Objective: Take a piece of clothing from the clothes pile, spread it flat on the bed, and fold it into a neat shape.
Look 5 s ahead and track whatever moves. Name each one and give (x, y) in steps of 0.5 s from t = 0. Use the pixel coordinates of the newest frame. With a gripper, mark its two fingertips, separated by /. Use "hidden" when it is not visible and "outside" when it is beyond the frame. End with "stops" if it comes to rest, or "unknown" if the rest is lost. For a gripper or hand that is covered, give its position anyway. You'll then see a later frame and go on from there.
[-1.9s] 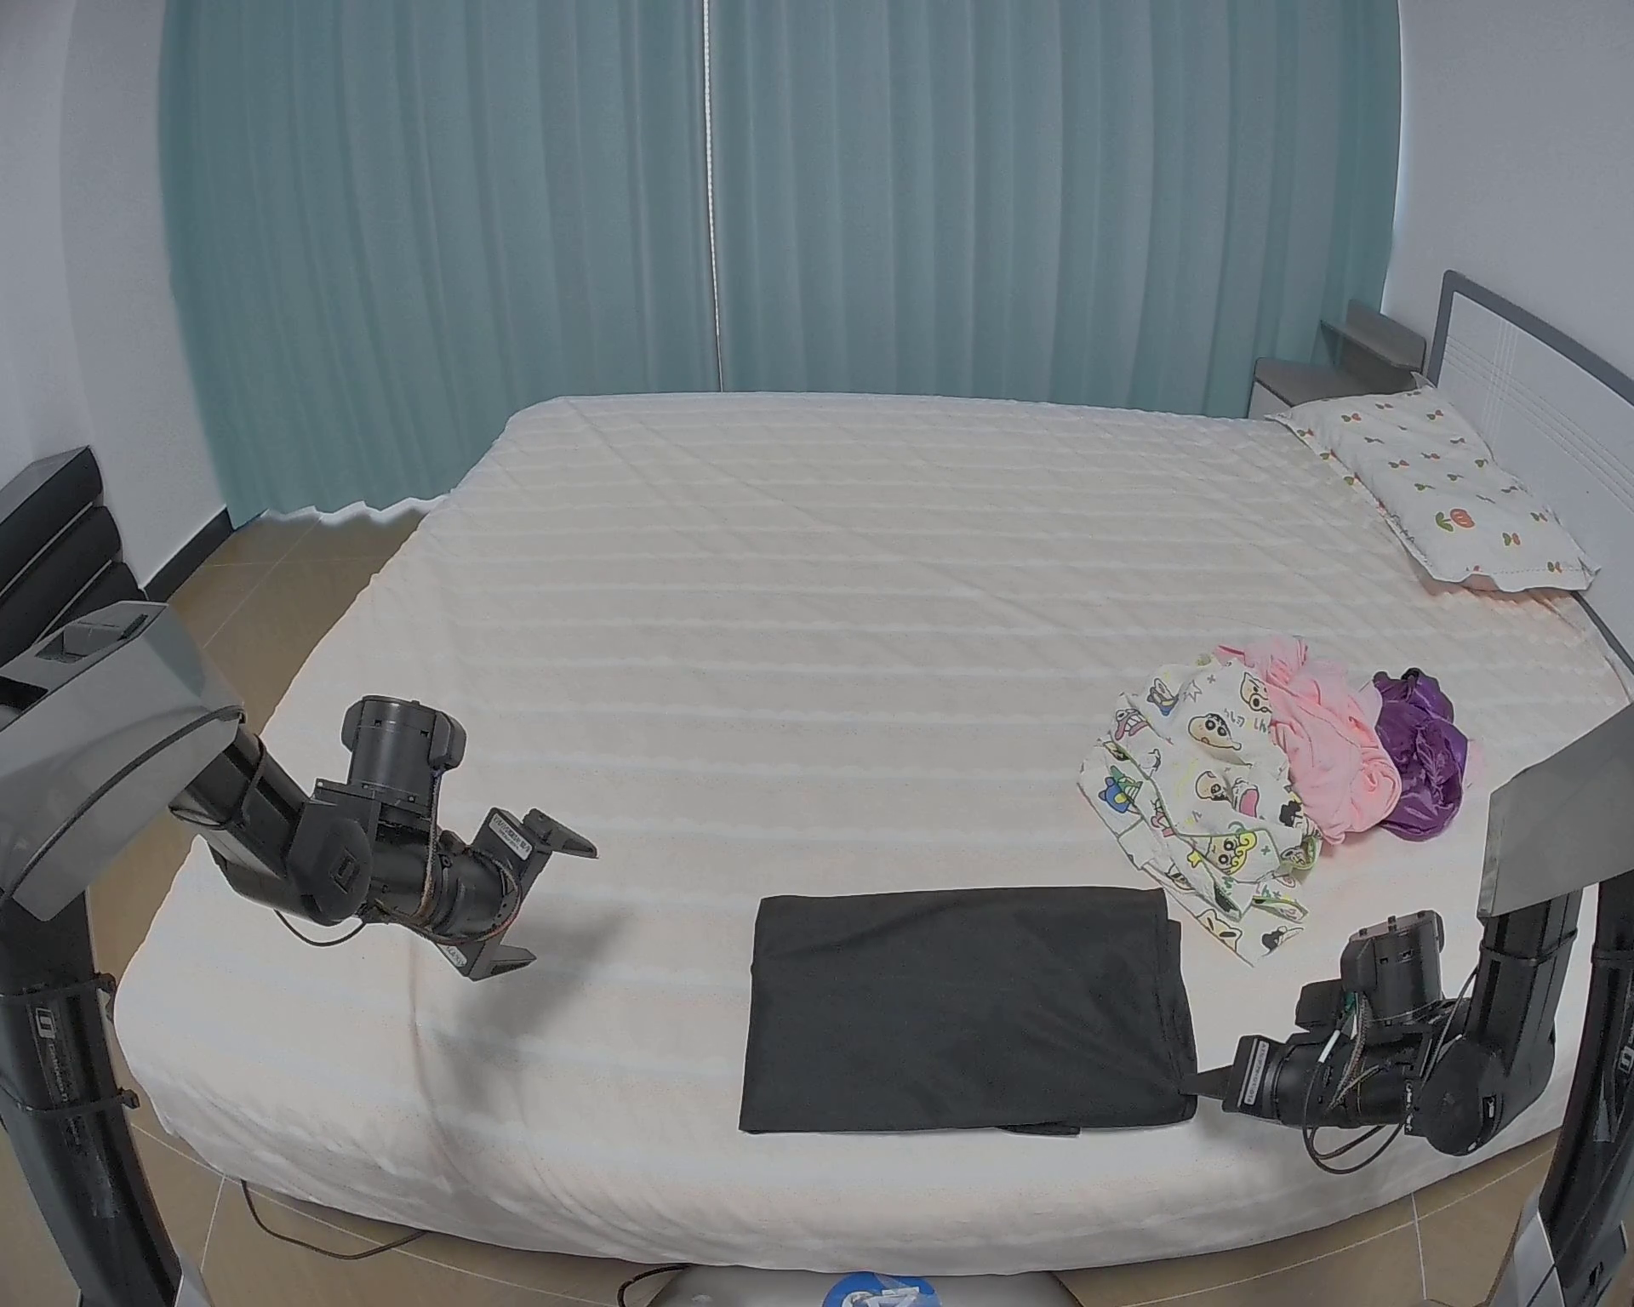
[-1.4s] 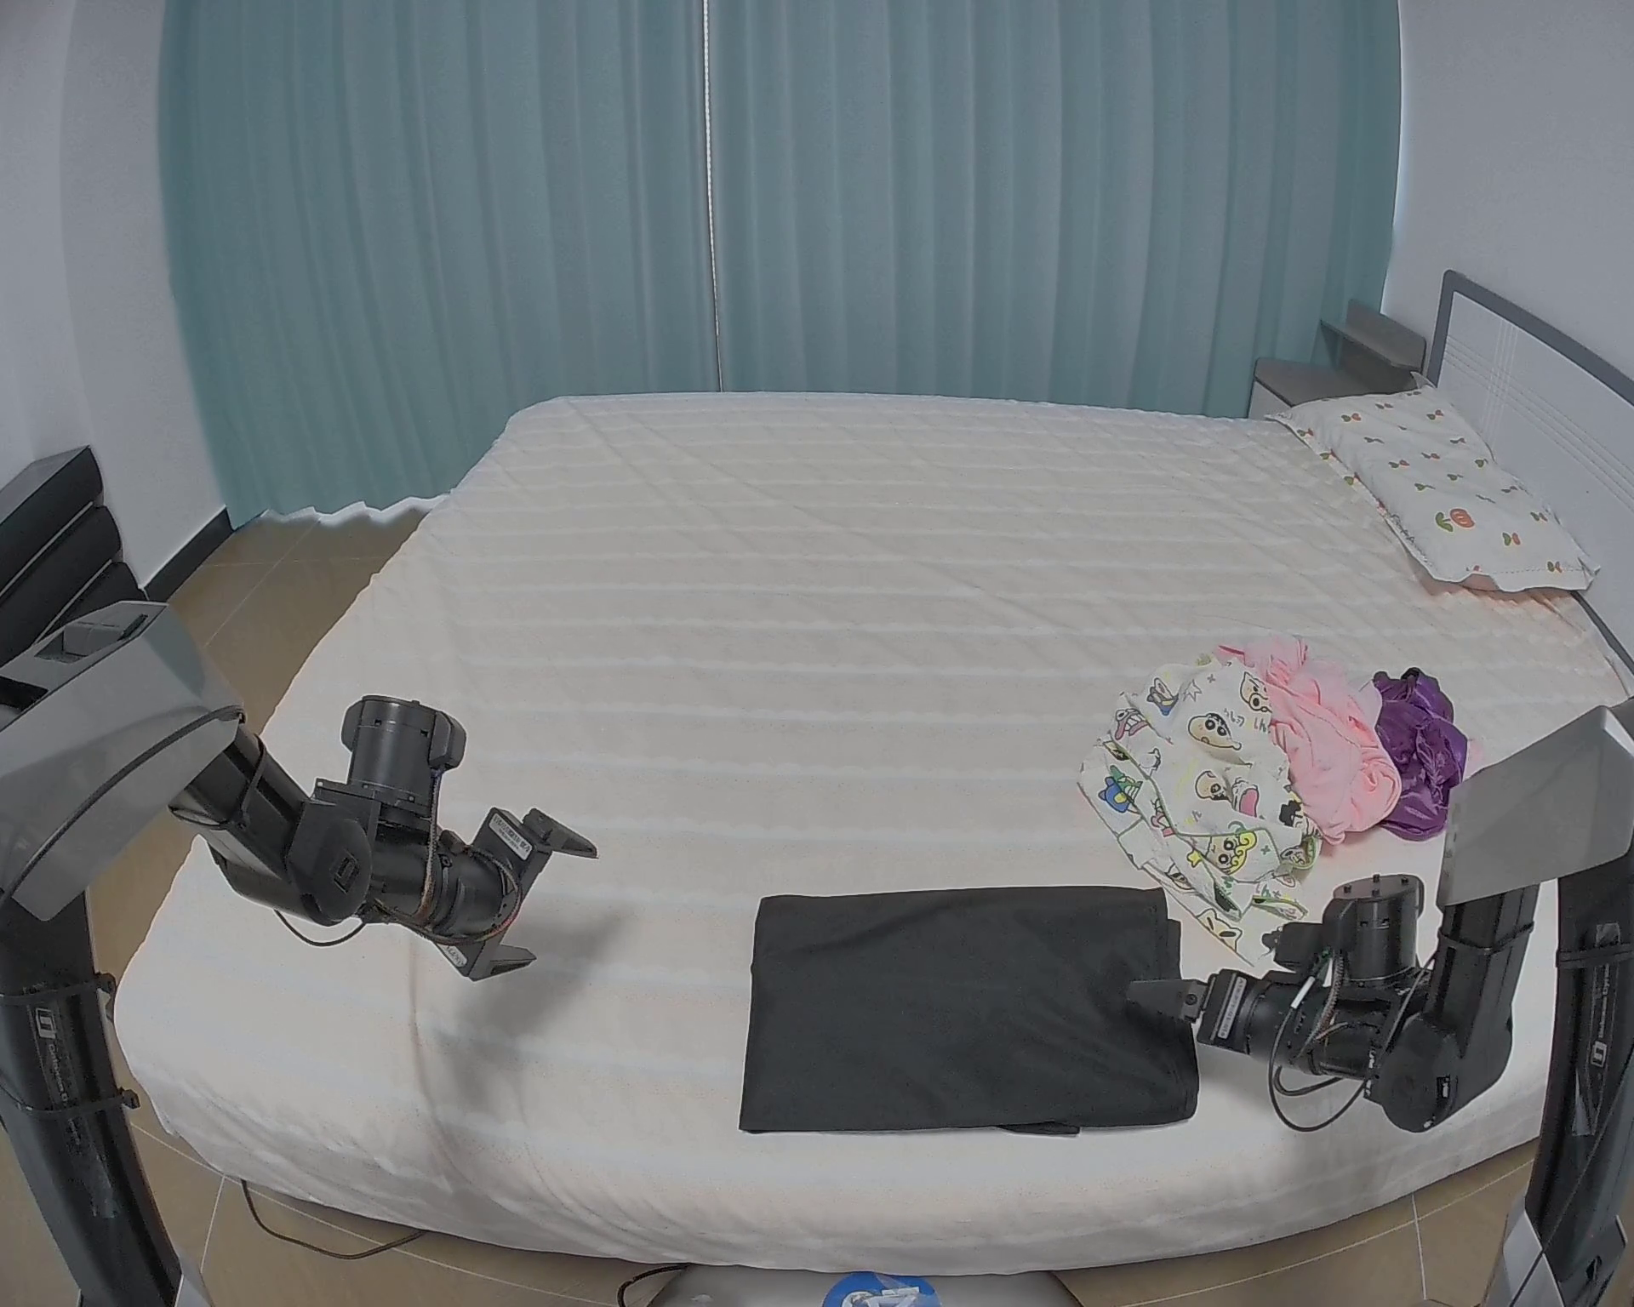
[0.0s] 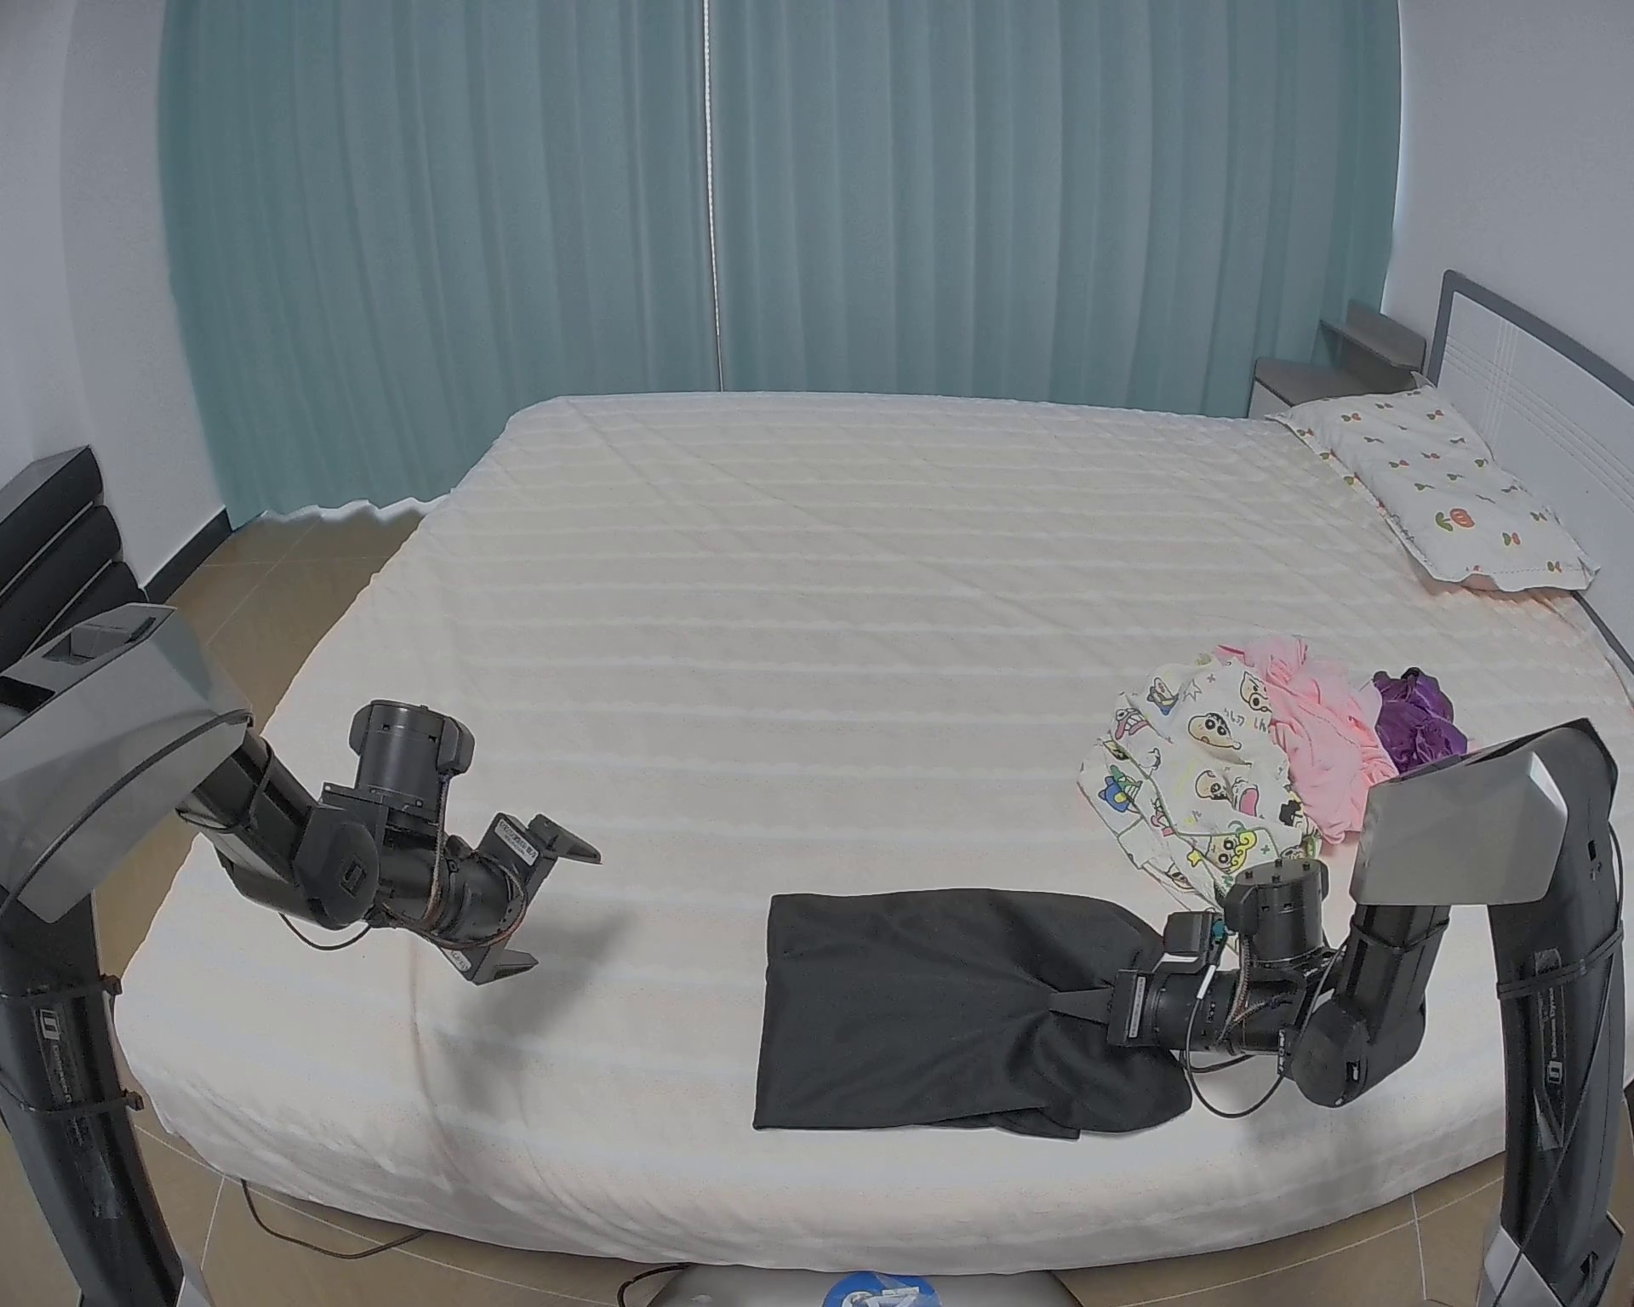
black folded garment: (978, 1013) (1052, 1015) (1103, 1017) (1130, 1012) (1153, 1004) (1162, 1005) (1160, 994) (1159, 973) (1167, 950) stops
robot's right gripper: (1062, 991)/(1070, 992) (1150, 982)/(1157, 983) (1206, 995)/(1211, 998) (1240, 963)/(1245, 966) (1258, 961)/(1263, 964) (1264, 962)/(1269, 965) (1258, 967)/(1262, 970) (1261, 942)/(1266, 945) (1270, 908)/(1274, 911) (1273, 891)/(1278, 894) (1265, 860)/(1311, 889)

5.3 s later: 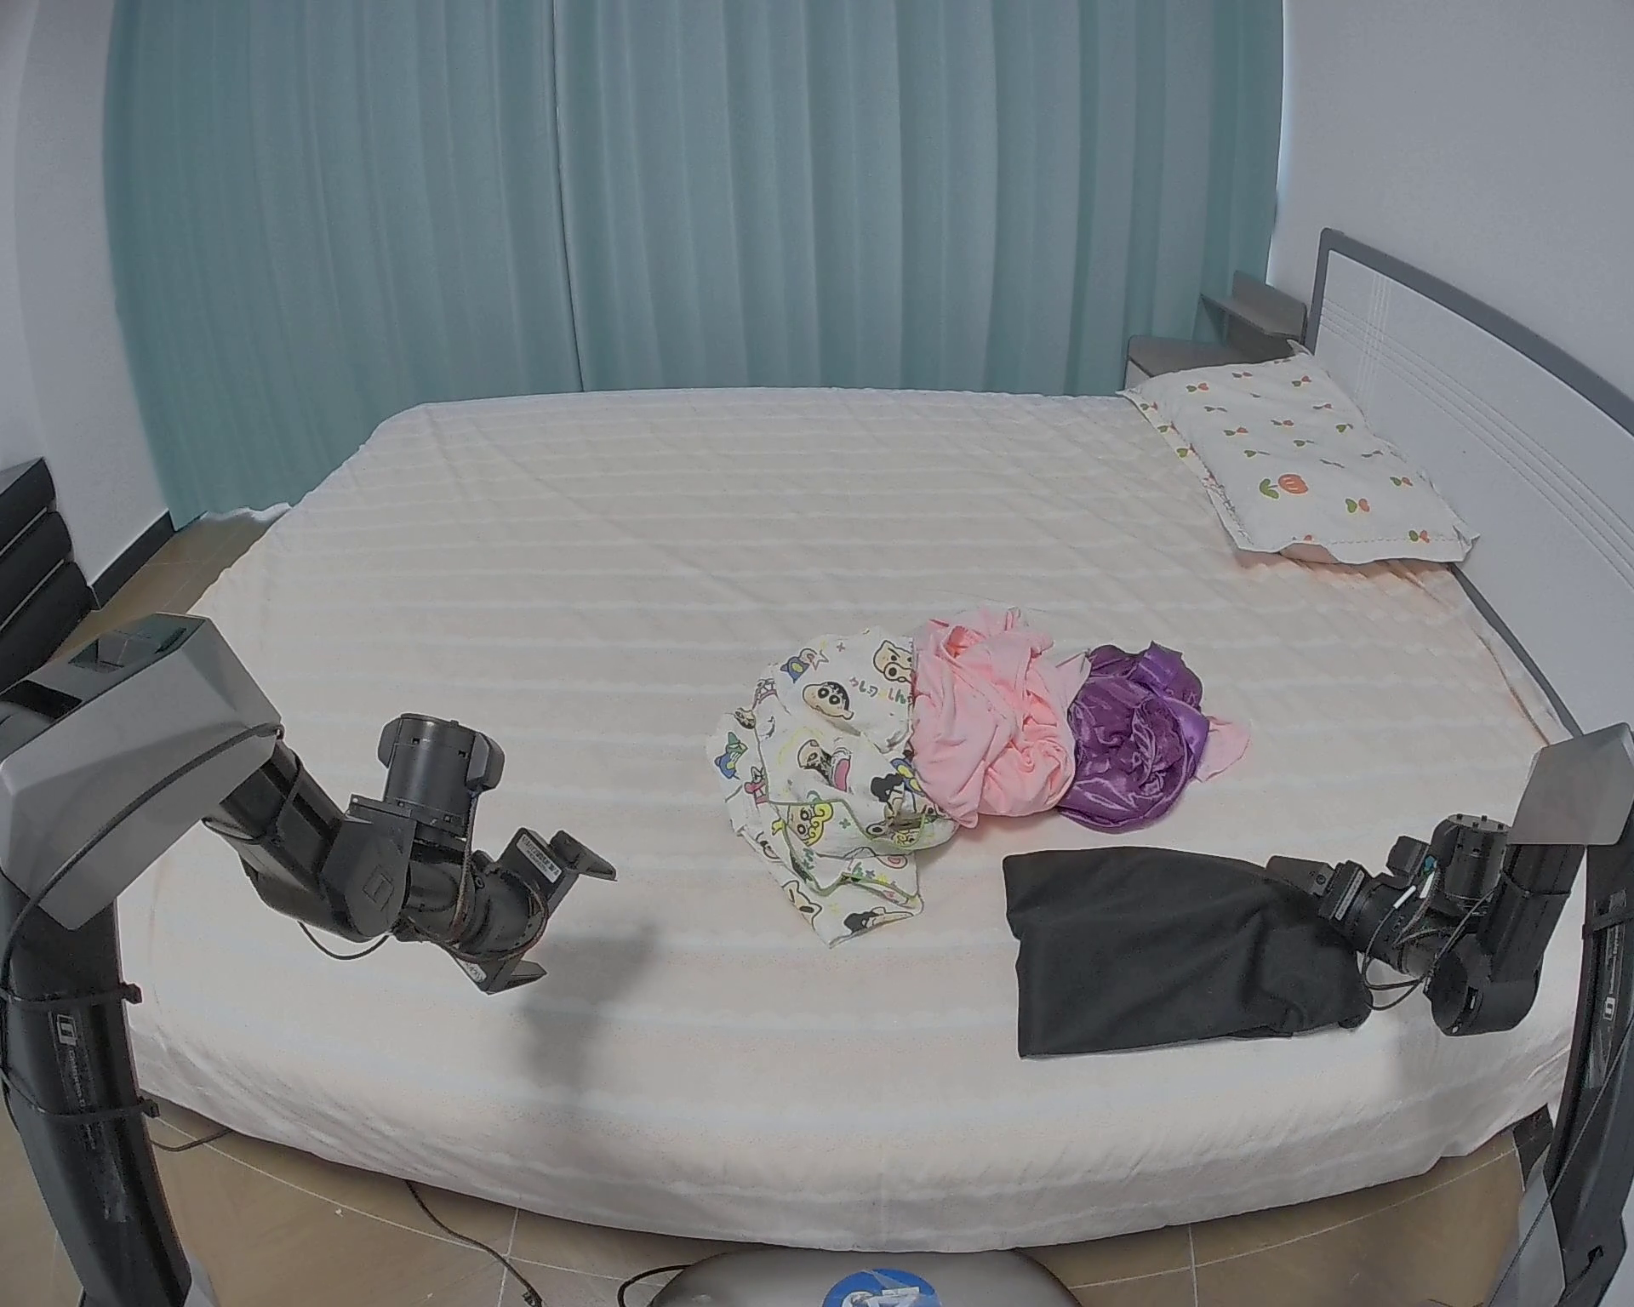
black folded garment: (1185, 950) (1185, 950) (1189, 949) (1192, 948) (1180, 949) (1145, 952) (1103, 960) (1103, 970) (1118, 973) stops
robot's left gripper: (545, 967)/(612, 874) (545, 967)/(612, 874) (545, 967)/(612, 874) (545, 967)/(612, 874) (546, 965)/(612, 872) (549, 961)/(615, 867) (547, 964)/(614, 871) (547, 965)/(614, 872) (547, 965)/(614, 872) (547, 976)/(614, 883) (523, 913)/(599, 822)
robot's right gripper: (1279, 857)/(1324, 897) (1333, 846)/(1375, 894) (1318, 863)/(1349, 899) (1343, 846)/(1345, 849) (1342, 823)/(1376, 872) (1346, 886)/(1391, 918) (1300, 966)/(1345, 976) (1278, 1003)/(1296, 1004) (1308, 1010)/(1312, 1010) (1321, 957)/(1370, 957) (1398, 852)/(1450, 865)

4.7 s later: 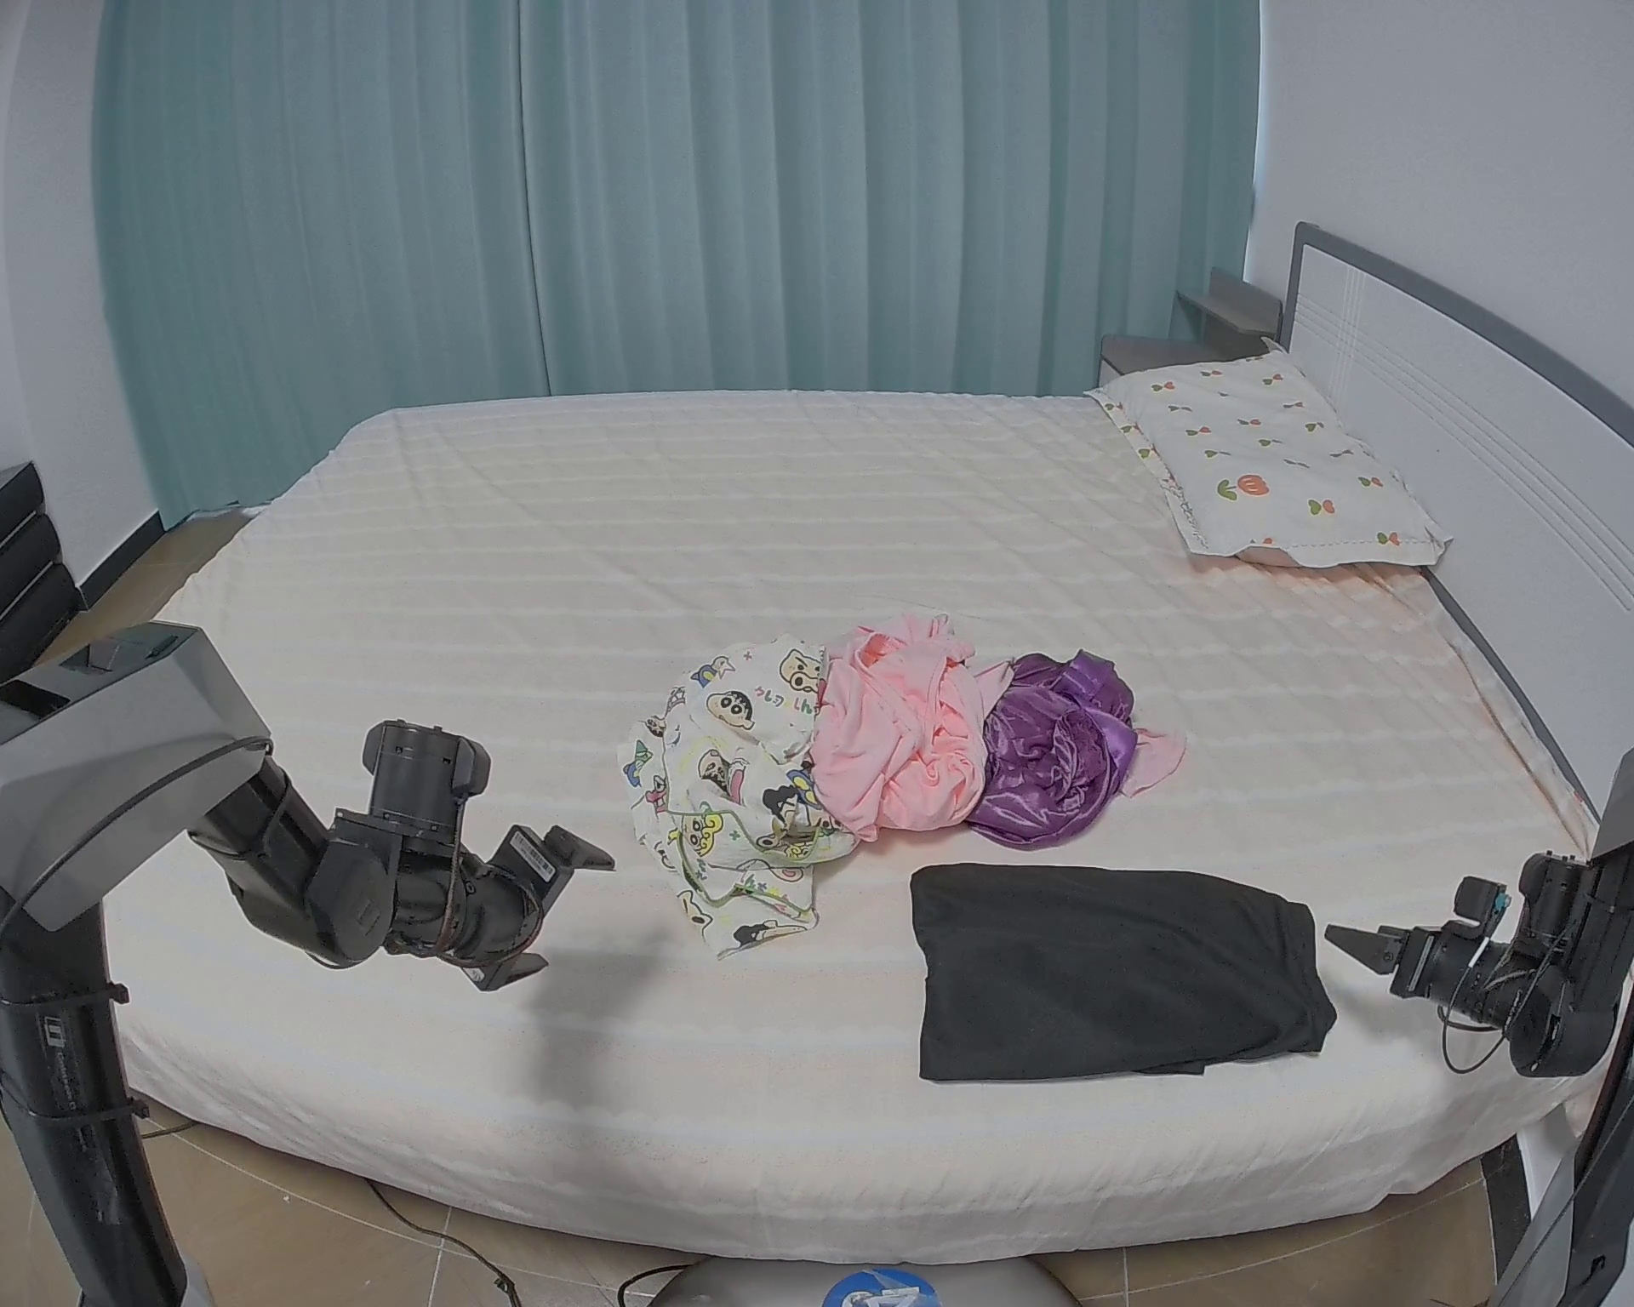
robot's left gripper: (546, 953)/(610, 858) (481, 861)/(559, 763) (210, 796)/(283, 685) outside/(29, 809) outside outside (0, 1049)/(84, 1084) (42, 1051)/(147, 1095) (79, 1086)/(199, 1143) (82, 1089)/(203, 1157) (82, 1090)/(202, 1158)
robot's right gripper: (1338, 915)/(1390, 919) (1452, 811)/(1500, 832) (1562, 716)/(1593, 737) (1604, 783)/(1616, 781) outside/(1613, 928) outside/(1547, 1278) outside/(1474, 1295) outside/(1490, 1186) outside outside (1528, 1212)/(1570, 1071)

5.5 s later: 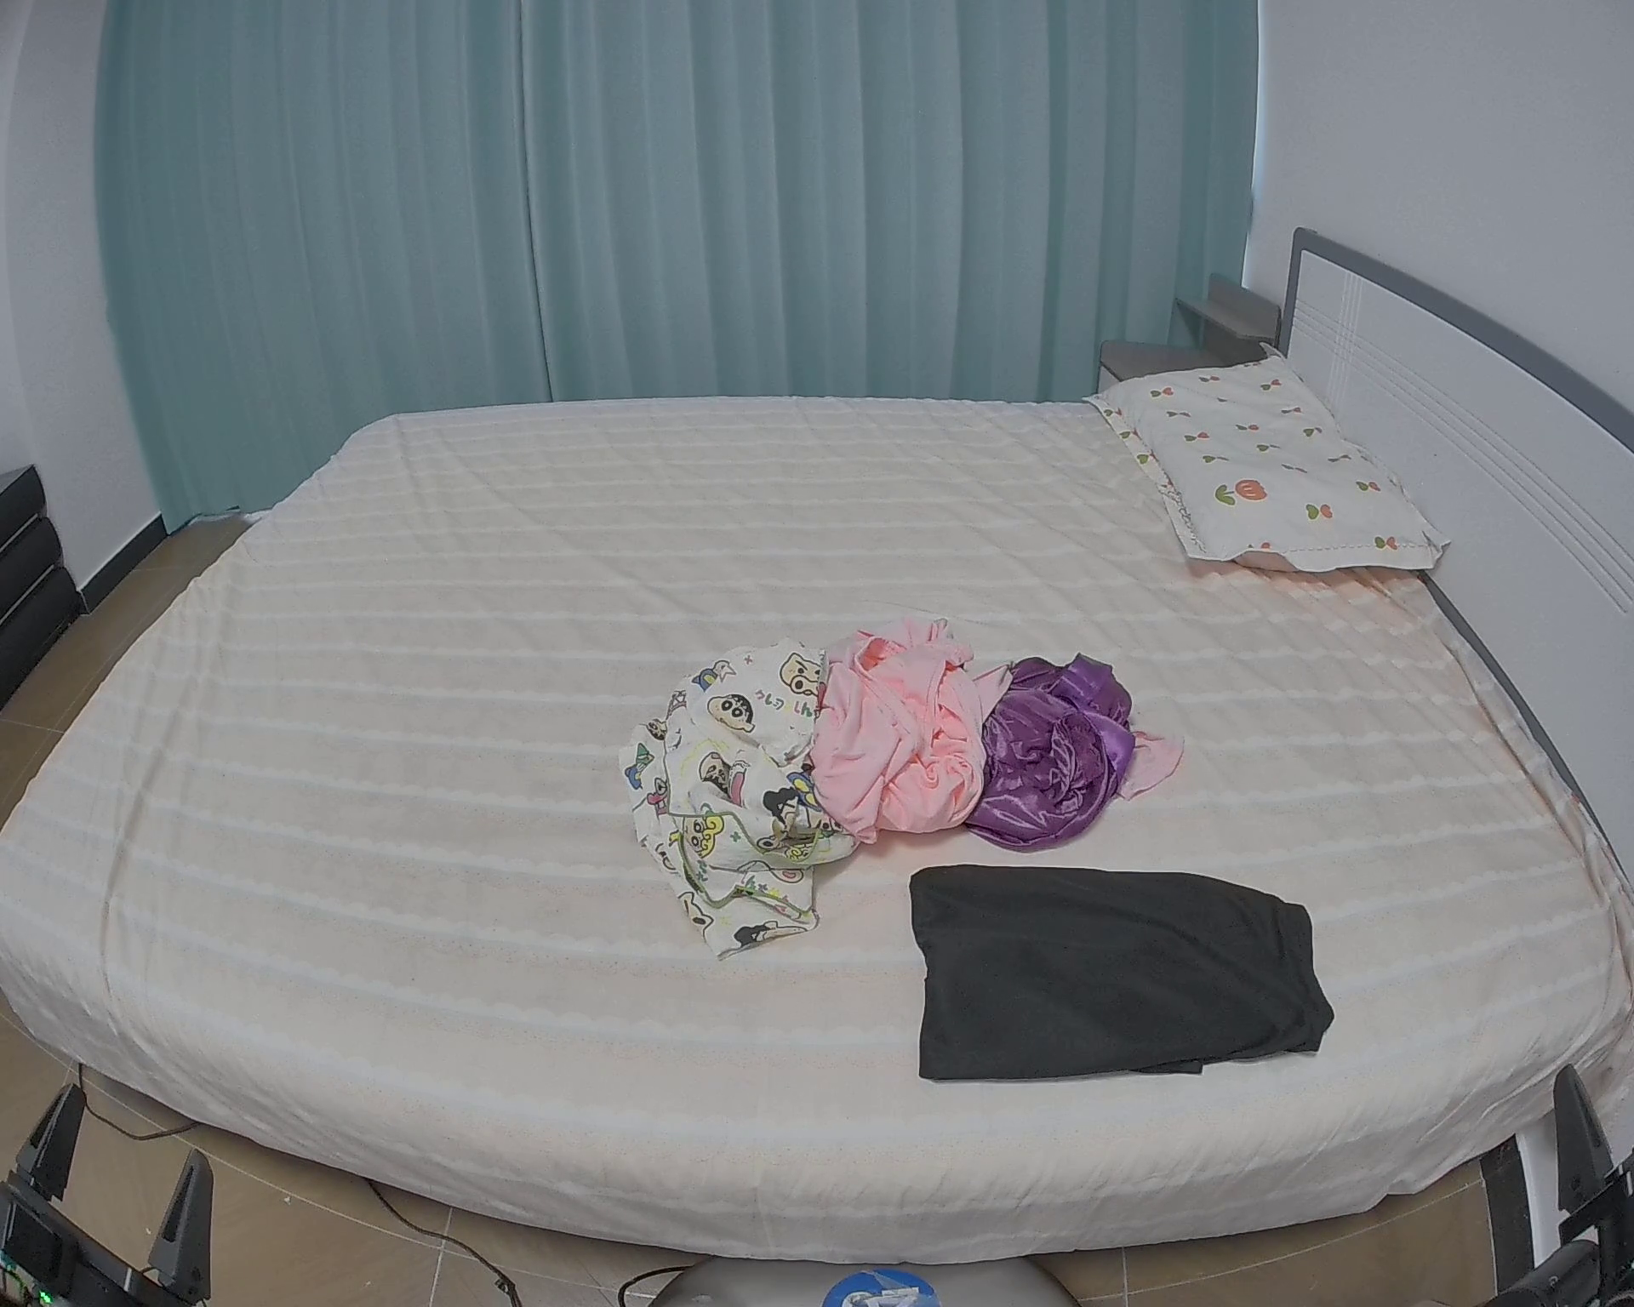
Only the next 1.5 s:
robot's right gripper: (1566, 1069)/outside (1534, 1102)/(1622, 1044) stops

